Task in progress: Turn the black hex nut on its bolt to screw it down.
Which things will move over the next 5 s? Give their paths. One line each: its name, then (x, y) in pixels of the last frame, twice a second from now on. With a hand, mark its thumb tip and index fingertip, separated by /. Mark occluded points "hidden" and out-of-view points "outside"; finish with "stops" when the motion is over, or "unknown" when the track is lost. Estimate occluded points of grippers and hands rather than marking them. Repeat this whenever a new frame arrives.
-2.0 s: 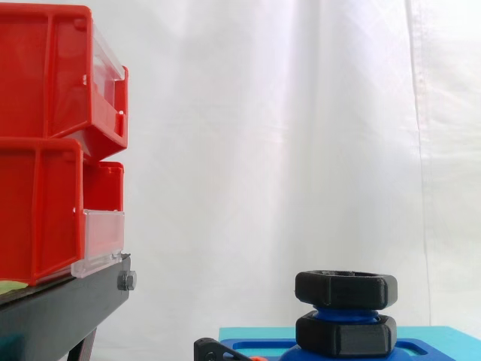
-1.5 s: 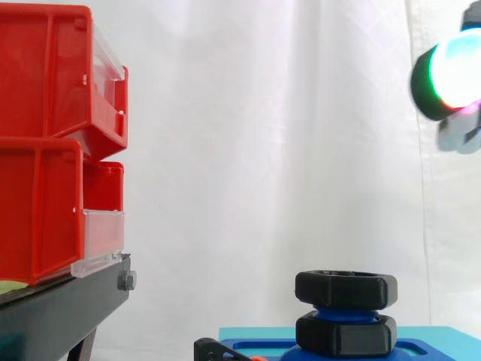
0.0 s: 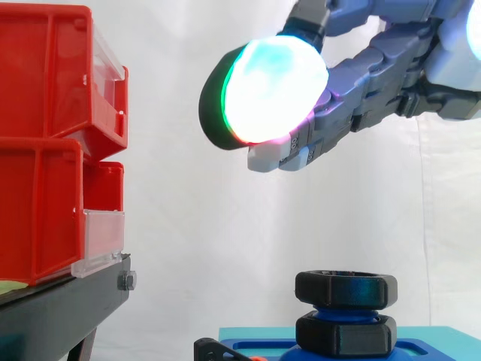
robot hand with glowing fingertips: (470, 30)/(242, 138) (412, 108)/(226, 178) (378, 190)/(217, 245) (351, 216)/(213, 271) (354, 206)/(245, 274) (356, 174)/(280, 287) (350, 174)/(277, 280) (340, 168)/(269, 261) (334, 163)/(261, 247) (344, 161)/(248, 255) (353, 176)/(246, 278)

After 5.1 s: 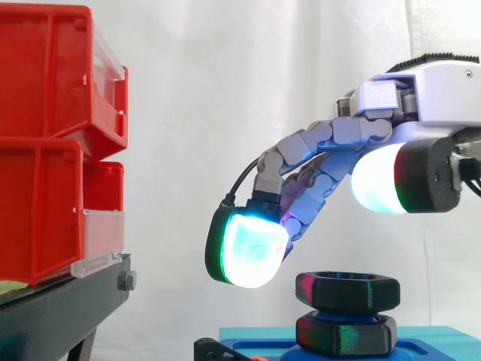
robot hand with glowing fingertips: (355, 180)/(246, 284) (368, 183)/(271, 289) (357, 200)/(282, 294) (348, 214)/(294, 296) (344, 195)/(290, 280) (347, 171)/(272, 271) (362, 177)/(253, 293) (367, 200)/(269, 313) (355, 201)/(289, 304) (344, 209)/(282, 295) (348, 215)/(298, 292)

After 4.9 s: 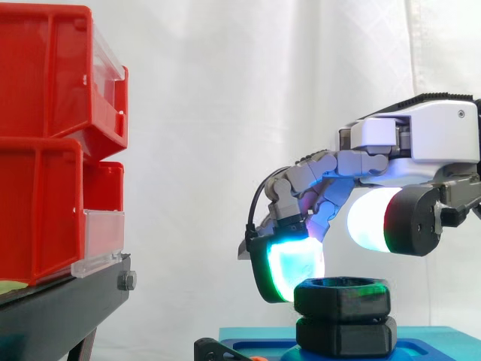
robot hand with glowing fingertips: (351, 220)/(299, 298) (333, 182)/(273, 263) (331, 150)/(237, 247) (353, 159)/(239, 270) (361, 178)/(250, 290) (361, 194)/(267, 297) (355, 200)/(280, 290) (350, 197)/(282, 277) (347, 166)/(241, 253) (358, 168)/(228, 266) (370, 208)/(254, 308)

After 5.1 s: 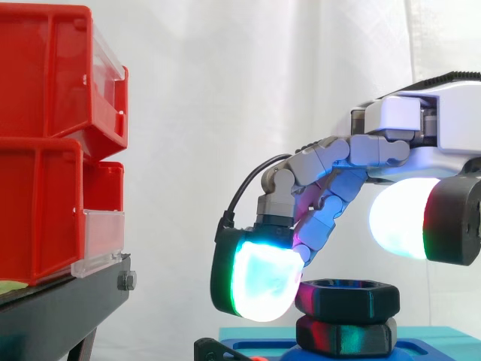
robot hand with glowing fingertips: (373, 217)/(259, 317) (376, 217)/(283, 304) (373, 219)/(288, 296) (352, 190)/(307, 269) (325, 135)/(269, 238) (362, 164)/(243, 287) (377, 190)/(247, 312) (363, 195)/(275, 308) (344, 205)/(277, 299) (349, 226)/(278, 301) (344, 212)/(272, 289)

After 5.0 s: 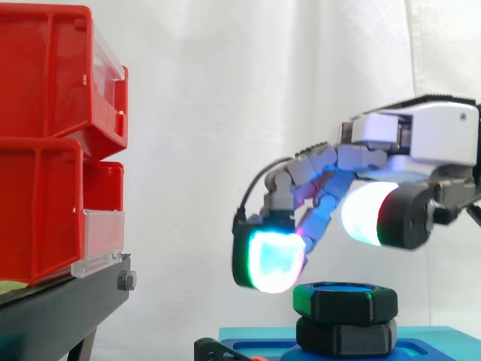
robot hand with glowing fingertips: (344, 212)/(272, 289) (349, 149)/(232, 256) (375, 176)/(228, 293) (375, 199)/(241, 309) (366, 215)/(255, 315) (380, 215)/(265, 323) (394, 224)/(278, 337) (392, 251)/(275, 329) (387, 282)/(267, 315) (390, 306)/(268, 314) (391, 311)/(269, 318)

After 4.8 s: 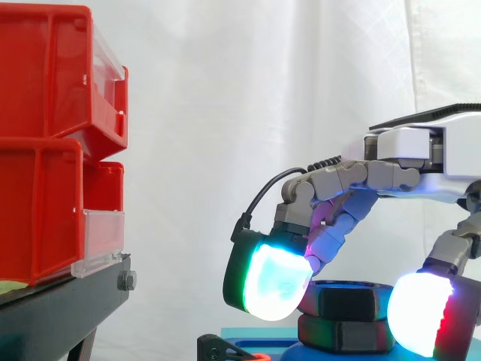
robot hand with glowing fingertips: (392, 310)/(269, 317) (390, 313)/(268, 319) (366, 201)/(242, 243) (389, 113)/(269, 183) (445, 143)/(357, 205) (479, 154)/(443, 204) (479, 94)/(479, 134) outside (479, 211)/(479, 239) (479, 152)/(479, 166) (479, 105)/(479, 108)

